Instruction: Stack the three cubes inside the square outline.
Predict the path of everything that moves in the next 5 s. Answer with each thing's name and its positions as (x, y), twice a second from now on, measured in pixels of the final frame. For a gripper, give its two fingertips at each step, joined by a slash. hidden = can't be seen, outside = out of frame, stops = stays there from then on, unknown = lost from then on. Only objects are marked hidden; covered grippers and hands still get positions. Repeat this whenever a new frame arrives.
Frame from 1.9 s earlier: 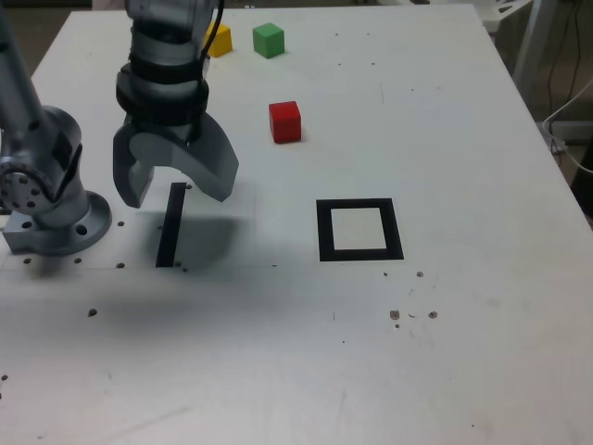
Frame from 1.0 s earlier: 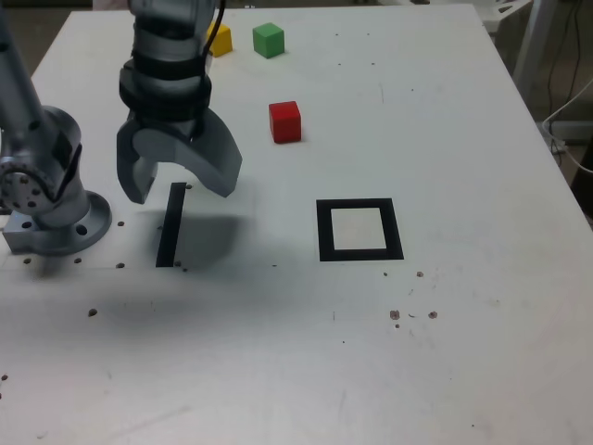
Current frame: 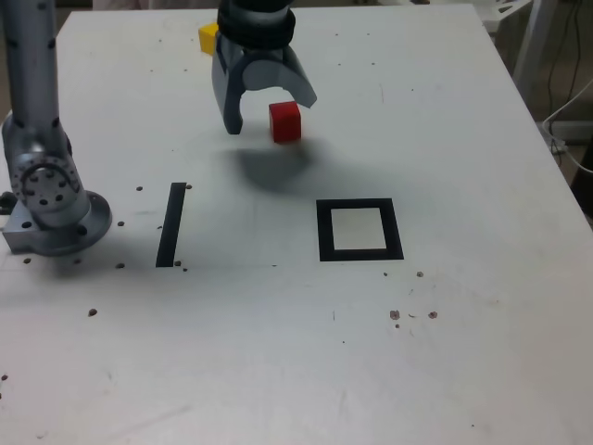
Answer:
red cube: (285, 122) (285, 122) (285, 122) (283, 124) (292, 128) (324, 160) (341, 192) (352, 210) (355, 219) stops
gripper: (301, 122)/(235, 123) (309, 131)/(250, 129) (283, 139)/(264, 139) (283, 141)/(265, 140) (297, 145)/(278, 144) (331, 178)/(309, 176) (348, 214)/(325, 211) (357, 234)/(334, 231) (401, 242)/(333, 231) (404, 234)/(326, 223) (344, 137)/(272, 135)

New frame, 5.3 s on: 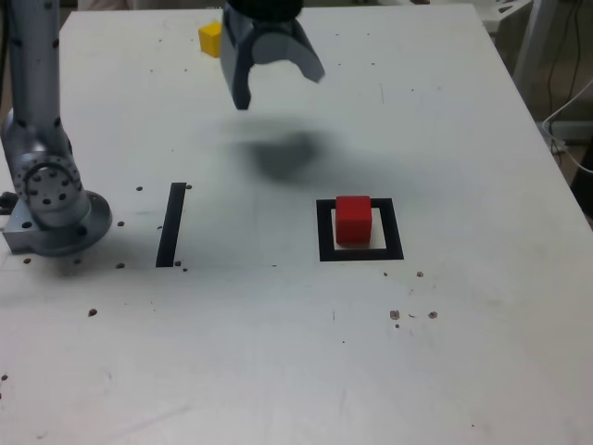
yellow cube: (215, 39) (215, 39) (215, 39) (215, 39) (215, 39) (214, 42) (212, 44) (239, 27) (293, 50) (316, 95) (334, 143)
gripper: (310, 98)/(243, 99) (269, 45)/(213, 52) (244, 39)/(196, 46) (232, 32)/(189, 39) (225, 50)/(199, 54) (213, 50)/(200, 52) (215, 51)/(202, 53) (246, 35)/(230, 36) (299, 61)/(280, 60) (324, 108)/(301, 105) (343, 156)/(318, 152)

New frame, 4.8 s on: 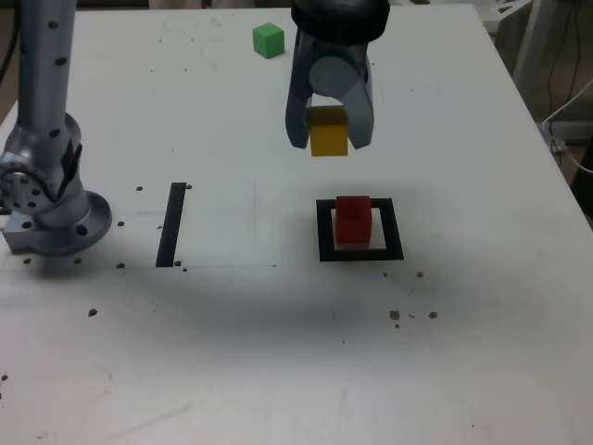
yellow cube: (328, 131) (342, 160) (352, 180) (355, 187) (355, 192) stops
gripper: (338, 143)/(313, 139) (351, 173)/(327, 169) (360, 192)/(335, 188) (362, 199)/(338, 195) (393, 210)/(338, 200) (408, 208)/(328, 194) (348, 112)/(275, 108) (302, 51)/(242, 55) (285, 33)/(235, 38) (289, 33)/(244, 40) (296, 48)/(258, 54)

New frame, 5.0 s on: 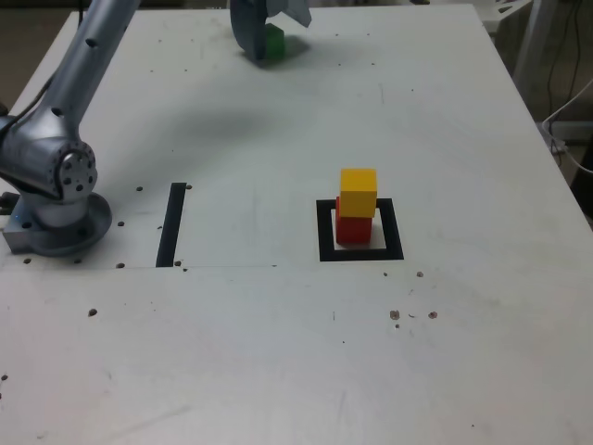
green cube: (269, 40) (269, 40) (269, 44) (286, 50) (306, 56) (324, 69) (336, 107) (348, 141) (356, 156) (359, 163) (359, 165)
gripper: (296, 48)/(258, 54) (271, 56)/(258, 58) (272, 56)/(259, 58) (289, 53)/(274, 54) (323, 55)/(304, 55) (333, 90)/(310, 88) (348, 132)/(323, 129) (356, 166)/(330, 162) (365, 178)/(340, 175) (372, 184)/(343, 180) (419, 190)/(334, 179)

